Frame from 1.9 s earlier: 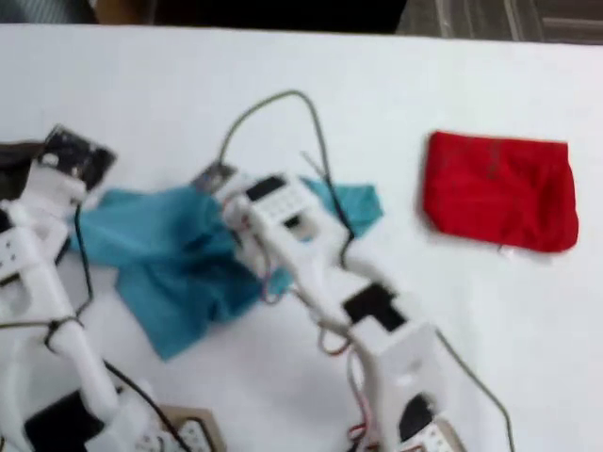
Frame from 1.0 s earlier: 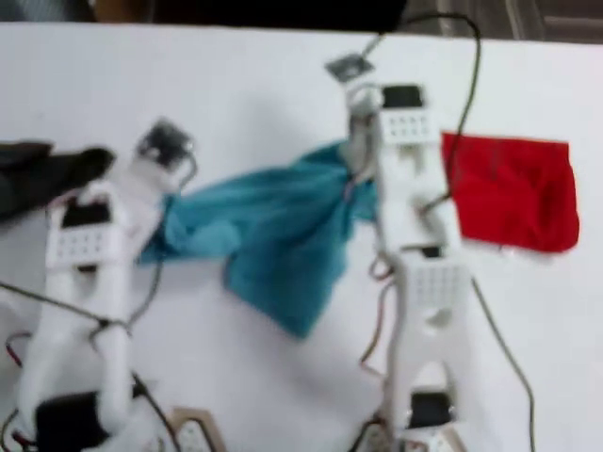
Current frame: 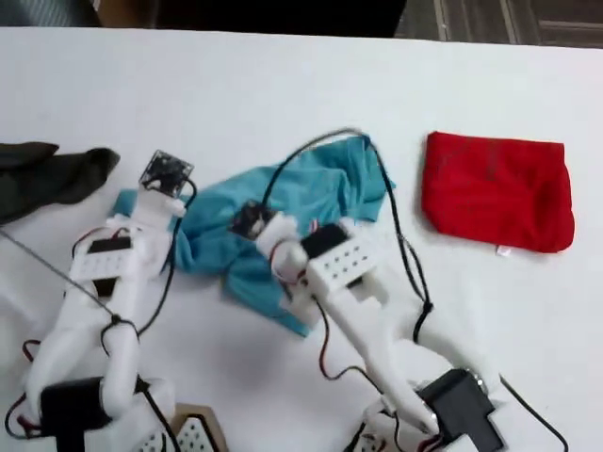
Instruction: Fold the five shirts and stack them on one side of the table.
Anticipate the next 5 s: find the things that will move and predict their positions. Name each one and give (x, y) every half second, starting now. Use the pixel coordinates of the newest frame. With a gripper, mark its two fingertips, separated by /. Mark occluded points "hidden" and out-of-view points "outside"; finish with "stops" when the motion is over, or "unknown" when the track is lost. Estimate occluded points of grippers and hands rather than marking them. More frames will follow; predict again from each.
teal printed T-shirt: (269, 226) (269, 226) (268, 225) (268, 223) (269, 221) (275, 206) (296, 213) (348, 257) (353, 290) (347, 321) (344, 339)
left gripper: (167, 258)/(171, 261) (167, 259)/(171, 262) (167, 260)/(171, 263) (167, 260)/(171, 263) (167, 260)/(171, 263) (184, 232)/(189, 236) (176, 208)/(182, 215) (152, 223)/(160, 232) (122, 229)/(130, 241) (90, 233)/(99, 249) (72, 235)/(80, 253)
right gripper: (294, 309)/(314, 298) (285, 326)/(302, 317) (285, 322)/(299, 316) (293, 306)/(302, 301) (318, 275)/(323, 271) (378, 203)/(385, 199) (438, 187)/(449, 179) (522, 227)/(535, 209) outside outside outside

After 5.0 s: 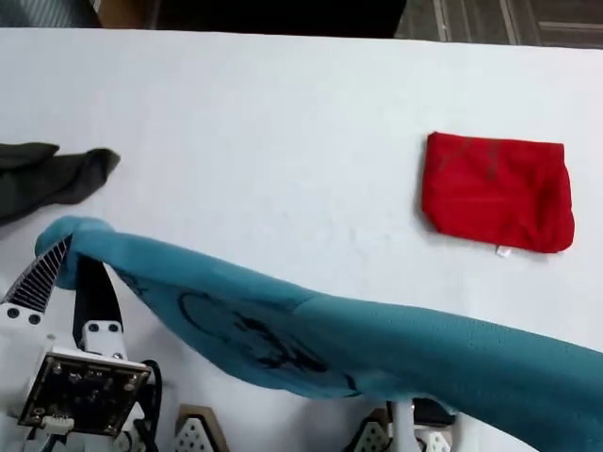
teal printed T-shirt: (344, 339) (334, 278) (318, 221) (313, 224) (307, 228) (306, 235) (306, 245) (305, 254) (304, 262) stops
left gripper: (72, 235)/(80, 253) (107, 202)/(119, 211) (160, 160)/(169, 167) (168, 153)/(176, 159) (177, 147)/(183, 152) (183, 157)/(188, 161) (184, 195)/(190, 198) (181, 234)/(187, 238) (175, 268)/(182, 271) (172, 282)/(181, 284) (169, 266)/(179, 268)
right gripper: outside (540, 193)/(552, 169) (486, 75)/(494, 60) (466, 89)/(473, 78) (445, 103)/(453, 96) (432, 126)/(439, 122) (424, 176)/(431, 172) (419, 233)/(426, 230) (415, 287)/(422, 284) (408, 324)/(416, 321) (400, 312)/(411, 308)

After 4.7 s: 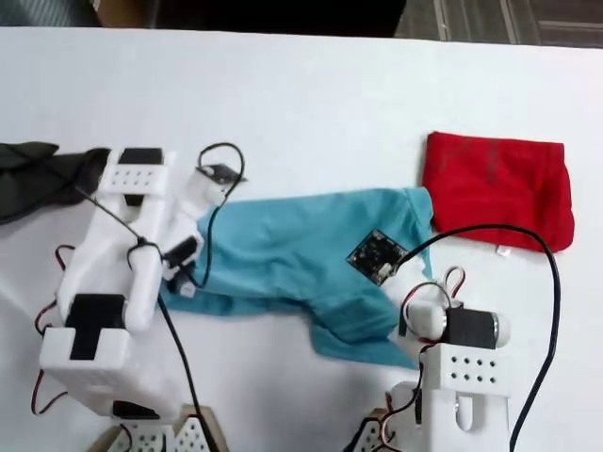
left gripper: (171, 282)/(182, 284) (167, 255)/(176, 258) (163, 228)/(171, 231) (161, 205)/(168, 208) (167, 196)/(174, 199) (172, 193)/(178, 195) (170, 211)/(177, 213) (158, 237)/(172, 240) (144, 230)/(163, 234) (155, 226)/(176, 232) (195, 267)/(205, 271)
right gripper: (404, 334)/(414, 331) (398, 297)/(409, 293) (391, 259)/(404, 255) (388, 226)/(401, 222) (394, 215)/(404, 211) (396, 216)/(405, 213) (384, 268)/(399, 263) (376, 306)/(391, 301) (372, 327)/(387, 321) (372, 334)/(386, 328) (374, 340)/(382, 336)

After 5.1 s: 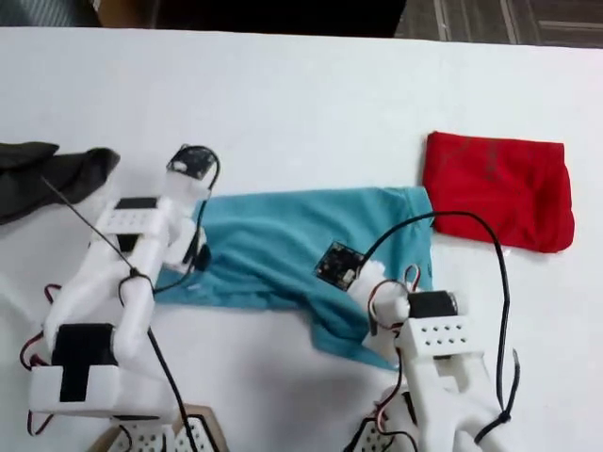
left gripper: (196, 266)/(203, 269) (197, 266)/(203, 269) (197, 265)/(203, 268) (198, 265)/(204, 267) (187, 258)/(193, 261) (167, 236)/(174, 239) (172, 229)/(179, 233) (190, 256)/(196, 259) (197, 270)/(203, 273) stops
right gripper: (375, 341)/(382, 337) (381, 322)/(390, 317) (387, 303)/(398, 297) (386, 267)/(397, 262) (378, 217)/(386, 214) (375, 190)/(383, 188) (364, 197)/(378, 193) (343, 256)/(361, 250) (323, 329)/(340, 320) stops

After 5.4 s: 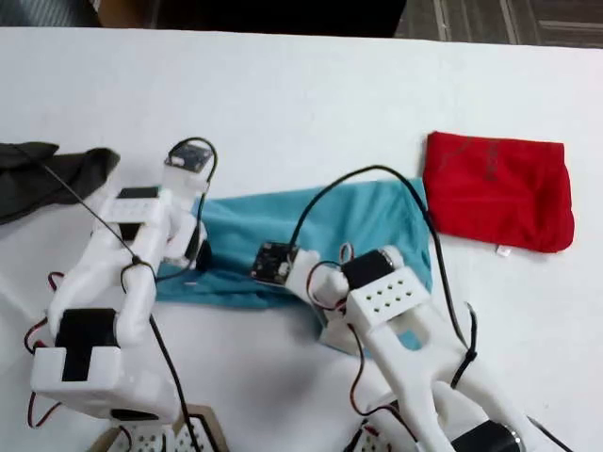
teal printed T-shirt: (297, 258) (297, 258) (297, 258) (297, 258) (297, 258) (296, 256) (294, 249) (291, 239) stops
right gripper: (325, 329)/(339, 322) (322, 341)/(338, 334) (319, 342)/(335, 335) (316, 337)/(330, 331) (316, 327)/(326, 323) (324, 305)/(331, 302) (334, 262)/(341, 259) (338, 222)/(344, 219) (347, 201)/(357, 198) (356, 212)/(372, 208) (359, 257)/(377, 251)

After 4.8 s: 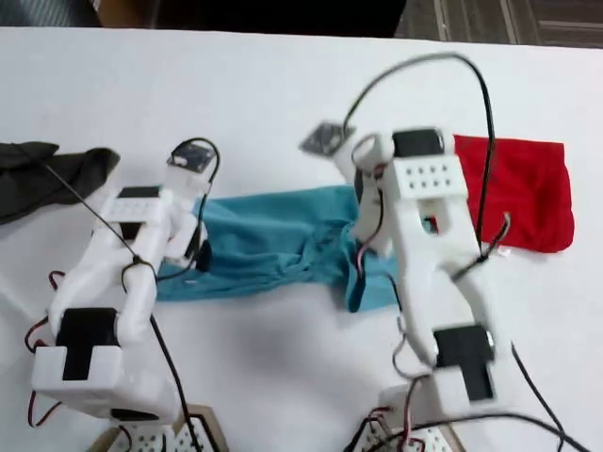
right gripper: (360, 239)/(378, 234) (358, 283)/(376, 277) (357, 277)/(368, 273) (358, 259)/(366, 256) (362, 241)/(371, 237) (365, 223)/(376, 219) (343, 234)/(354, 230) (355, 211)/(365, 207) (355, 234)/(367, 231) (361, 225)/(369, 221) (361, 224)/(368, 220)

